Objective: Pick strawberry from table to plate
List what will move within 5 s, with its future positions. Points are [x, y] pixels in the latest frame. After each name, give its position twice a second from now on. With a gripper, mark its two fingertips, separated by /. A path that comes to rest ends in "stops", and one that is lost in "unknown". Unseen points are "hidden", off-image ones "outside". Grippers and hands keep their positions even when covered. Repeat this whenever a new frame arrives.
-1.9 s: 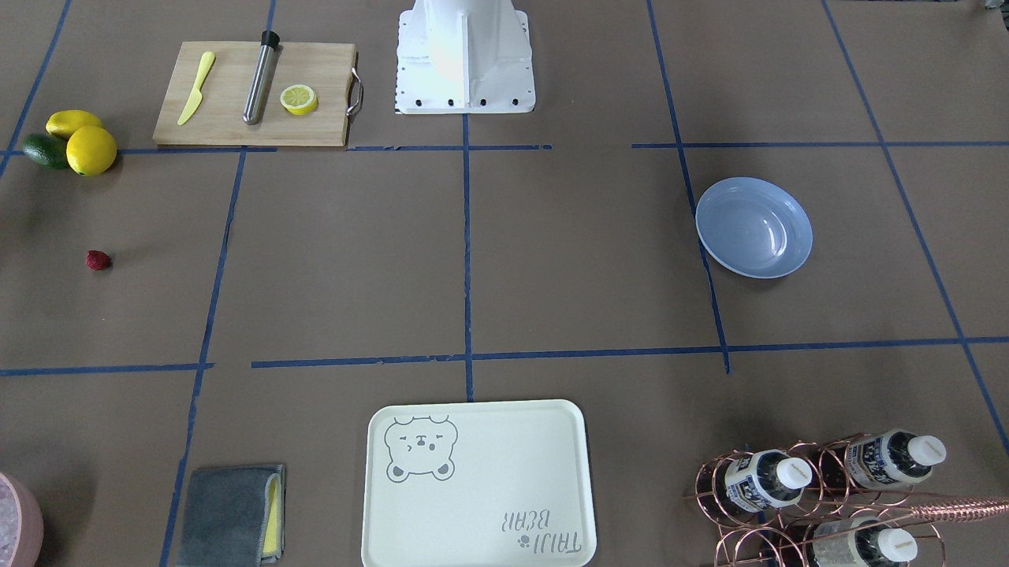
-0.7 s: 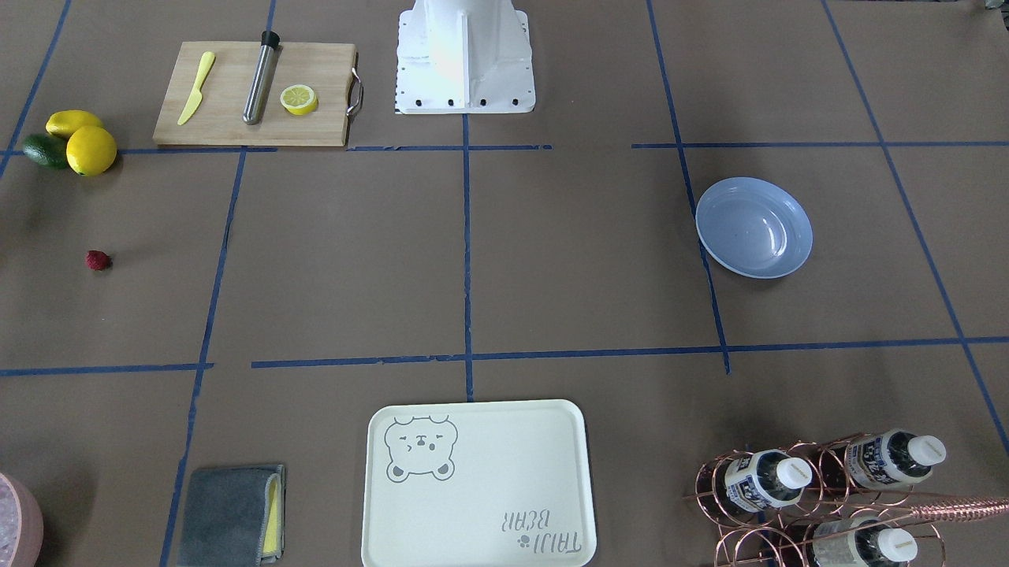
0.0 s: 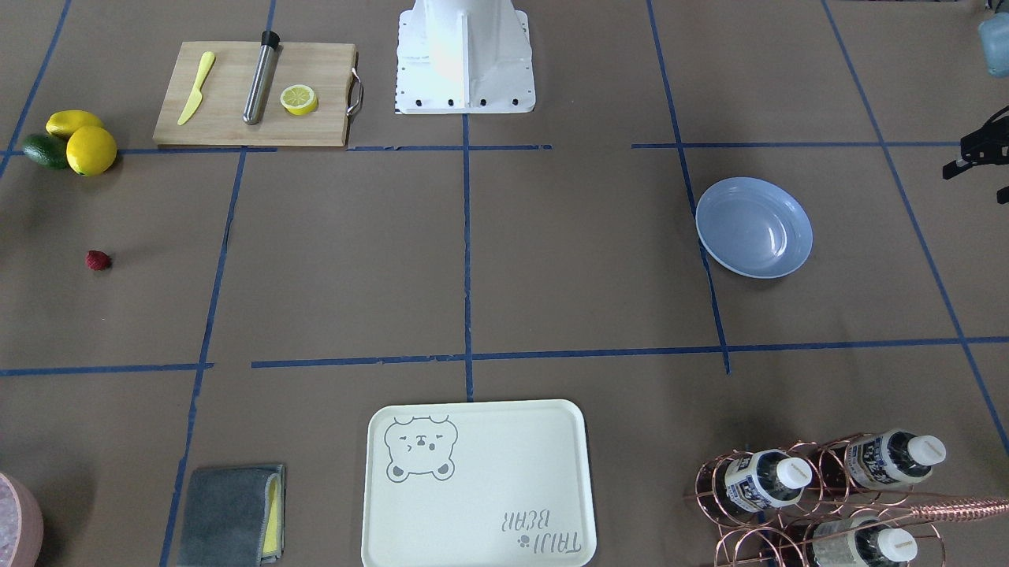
blue plate: [754, 227] [754, 227] [754, 227] [753, 227] [747, 227] [680, 235] [585, 232] [484, 228] [465, 230] stops
robot's left gripper: [994, 199]/[944, 176] [892, 219]/[845, 203] [841, 233]/[798, 222] [820, 234]/[782, 223] [793, 231]/[789, 230] [743, 234]/[740, 233] [586, 219]/[584, 219] [519, 222]/[517, 221] [520, 226]/[517, 226] [524, 227]/[513, 225] [530, 224]/[503, 219]

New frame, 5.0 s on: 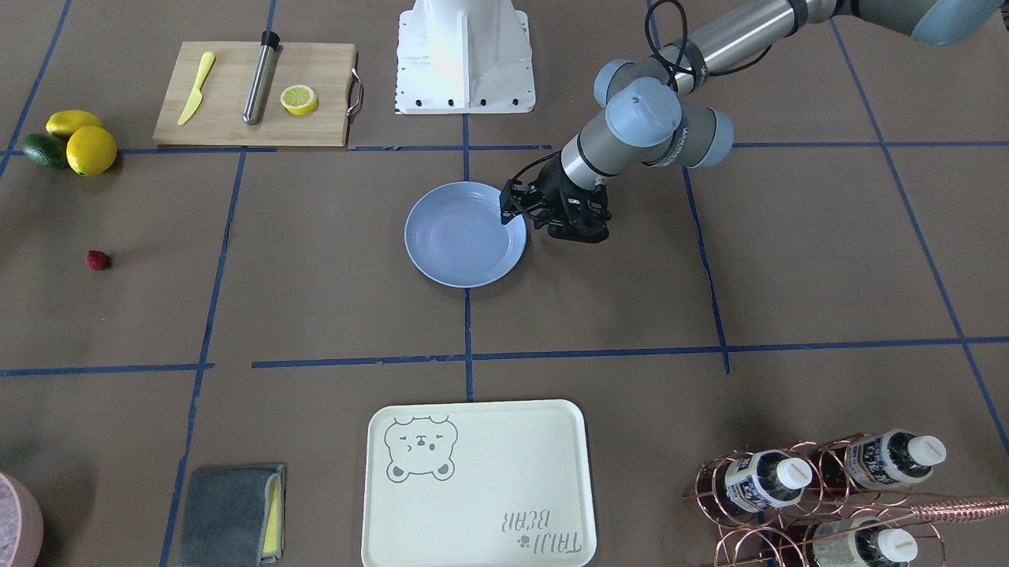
red strawberry: [98, 260] [98, 260] [98, 260] [105, 257] [115, 252] [126, 248] [258, 231] [352, 225] [412, 228] [468, 230] [465, 233]
robot's left gripper: [531, 223]/[503, 219] [535, 222]/[503, 216] [571, 227]/[540, 220] [602, 225]/[569, 217] [605, 225]/[572, 216] [617, 228]/[583, 219] [752, 221]/[716, 209] [811, 216]/[771, 203] stops
robot's right gripper: outside [68, 234]/[4, 244] [100, 240]/[40, 247] [120, 254]/[66, 262] [118, 261]/[83, 265] [132, 254]/[112, 257] [256, 238]/[237, 241] [431, 206]/[413, 206] [487, 222]/[469, 220] [478, 236]/[460, 233] [473, 239]/[456, 236]

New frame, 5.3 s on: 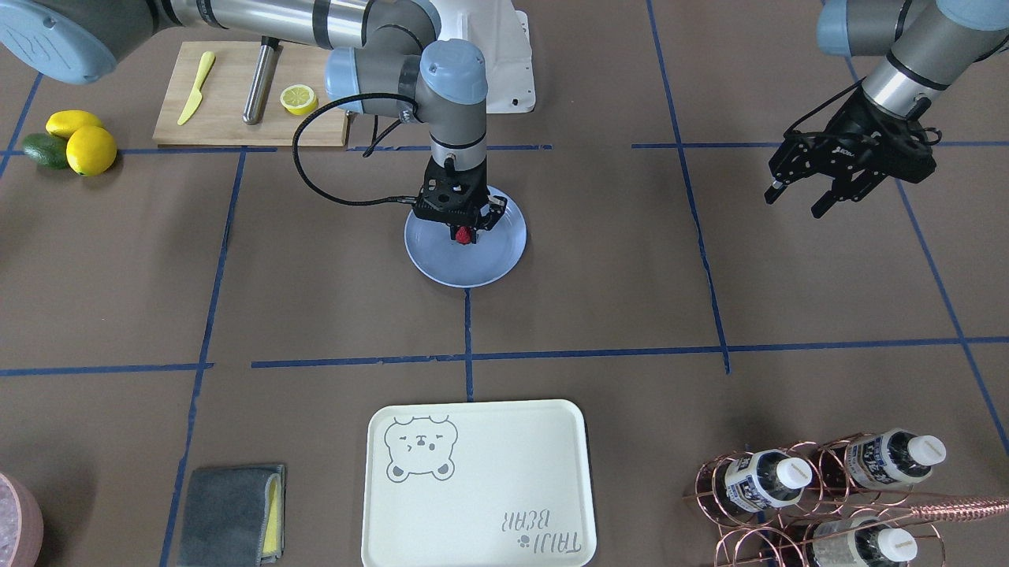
robot's left gripper: [812, 215]/[769, 201] [811, 215]/[768, 201] [813, 215]/[770, 201] [855, 205]/[810, 189] [947, 202]/[902, 183] outside/[994, 177] outside outside outside stops
robot's right gripper: [472, 240]/[455, 237] [482, 241]/[444, 235] [471, 225]/[419, 218] [308, 208]/[247, 210] [51, 210]/outside outside outside outside stops

